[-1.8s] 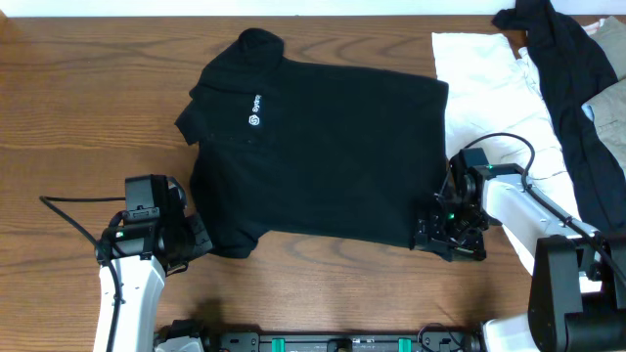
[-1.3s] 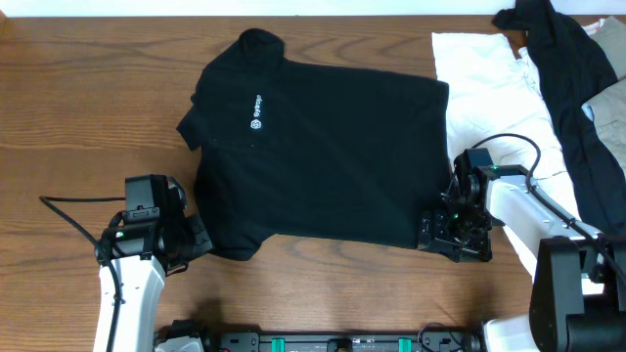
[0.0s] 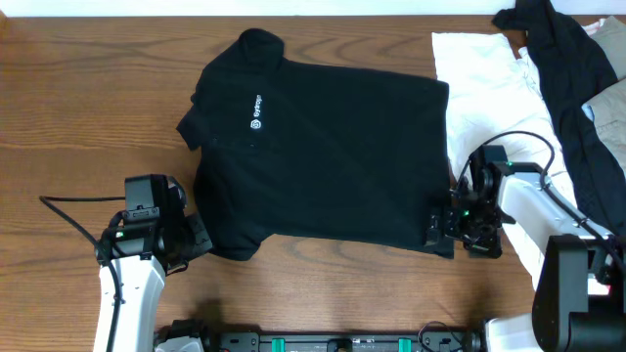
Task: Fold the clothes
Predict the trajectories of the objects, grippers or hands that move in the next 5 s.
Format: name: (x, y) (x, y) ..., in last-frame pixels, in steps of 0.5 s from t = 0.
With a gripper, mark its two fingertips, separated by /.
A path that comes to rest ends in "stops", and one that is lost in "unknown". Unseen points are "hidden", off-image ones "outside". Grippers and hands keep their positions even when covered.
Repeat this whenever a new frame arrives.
black polo shirt: (315, 152) (315, 152) (315, 152) (314, 150) (312, 146) (307, 150) (305, 135) stops
robot's left gripper: (199, 240)/(201, 238) (199, 240)/(201, 239) (199, 240)/(201, 239) (197, 229)/(198, 228) (184, 223)/(185, 222) (169, 208)/(171, 207) (164, 171)/(165, 170) (168, 154)/(169, 153) (175, 140)/(176, 139) (177, 138)/(186, 133) (175, 145)/(191, 138)
robot's right gripper: (425, 242)/(468, 254) (432, 248)/(451, 254) (436, 252)/(436, 252) (438, 235)/(438, 235) (445, 222)/(445, 222) (446, 222)/(446, 222) (441, 185)/(441, 185) (433, 158)/(433, 158) (429, 145)/(429, 145) (433, 152)/(434, 152) (432, 151)/(443, 155)

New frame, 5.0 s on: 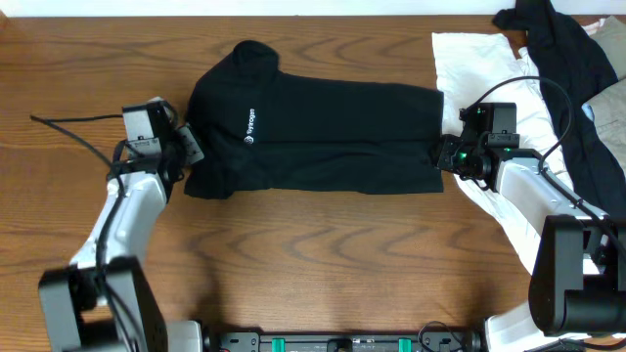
robot's left gripper: (175, 145)/(191, 138) (185, 142)/(199, 135) (231, 163)/(240, 160) (235, 173)/(236, 173) (234, 137)/(235, 137) (223, 166)/(224, 166) (225, 172)/(226, 172) (232, 127)/(232, 127) (222, 81)/(223, 81) (226, 117)/(227, 117) (198, 143)/(200, 142)
robot's right gripper: (432, 151)/(443, 155) (410, 161)/(415, 162) (406, 172)/(411, 173) (406, 172)/(411, 173) (407, 176)/(410, 176) (407, 177)/(411, 177) (408, 178)/(411, 178) stops

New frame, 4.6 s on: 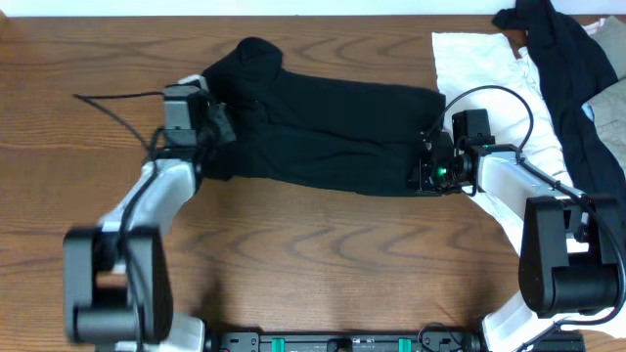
black polo shirt: (311, 126) (311, 126) (311, 126) (311, 126) (310, 127) (302, 131) (295, 135) (292, 150) (292, 164) stops
robot's left gripper: (218, 115)/(220, 115) (204, 155)/(208, 153) (196, 160)/(214, 154) (180, 158)/(203, 152) (184, 163)/(200, 159) (166, 171)/(168, 171) (139, 183)/(153, 179) (151, 219)/(152, 219) (150, 226)/(152, 226) (118, 167)/(155, 145) (170, 114)/(203, 103)
robot's right gripper: (408, 181)/(411, 182) (408, 182)/(411, 183) (408, 183)/(411, 183) (408, 183)/(411, 183) (408, 183)/(411, 184) (408, 184)/(411, 184) (408, 185)/(411, 185) (414, 209)/(414, 209) (418, 219)/(420, 220) (426, 140)/(449, 140) (419, 147)/(449, 147)

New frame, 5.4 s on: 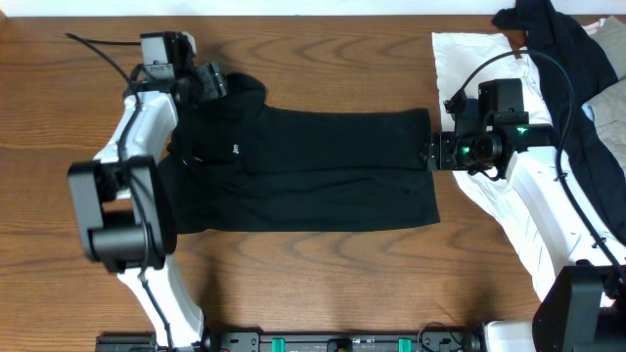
black polo shirt: (292, 164) (292, 164) (292, 164) (292, 164) (292, 163) (291, 163) (291, 163) (291, 163) (291, 163) (291, 166) (291, 181)
robot's left gripper: (194, 87)/(224, 78) (207, 88)/(232, 79) (223, 92)/(233, 89) (225, 93)/(226, 92) (206, 76)/(207, 75) (205, 78)/(206, 78) (205, 78)/(206, 78) (205, 79)/(206, 78) (205, 80)/(206, 79) (198, 86)/(199, 86) (169, 130)/(170, 129)
robot's right gripper: (419, 153)/(449, 153) (420, 158)/(449, 158) (422, 159)/(448, 160) (425, 138)/(443, 138) (408, 127)/(431, 126) (408, 116)/(432, 115) (410, 113)/(434, 113) (409, 110)/(426, 110) (418, 113)/(418, 113) (428, 114)/(428, 114) (431, 137)/(431, 137)

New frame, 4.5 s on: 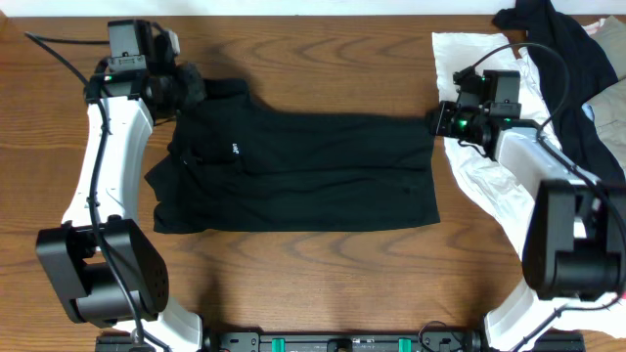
black polo shirt: (291, 166) (291, 182) (292, 190) stops
robot's left gripper: (197, 89)/(198, 89) (167, 131)/(168, 130) (174, 164)/(175, 163) (180, 191)/(181, 191) (180, 204)/(184, 201) (170, 180)/(185, 172) (192, 201)/(211, 196) (191, 205)/(206, 202) (193, 205)/(214, 203) (194, 200)/(216, 200) (204, 209)/(205, 209)
robot's right gripper: (428, 114)/(428, 114) (431, 139)/(431, 139) (433, 162)/(433, 162) (438, 164)/(438, 164) stops

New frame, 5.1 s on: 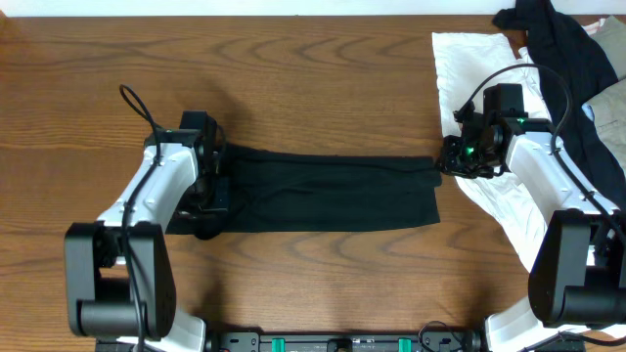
robot's left gripper: (206, 214)/(207, 214) (222, 219)/(223, 219) (230, 239)/(231, 238) (224, 209)/(235, 208) (228, 224)/(248, 228) (224, 212)/(243, 215) (231, 227)/(232, 227) (263, 227)/(264, 227) (261, 231)/(277, 231) (259, 220)/(277, 222) (261, 225)/(279, 226)

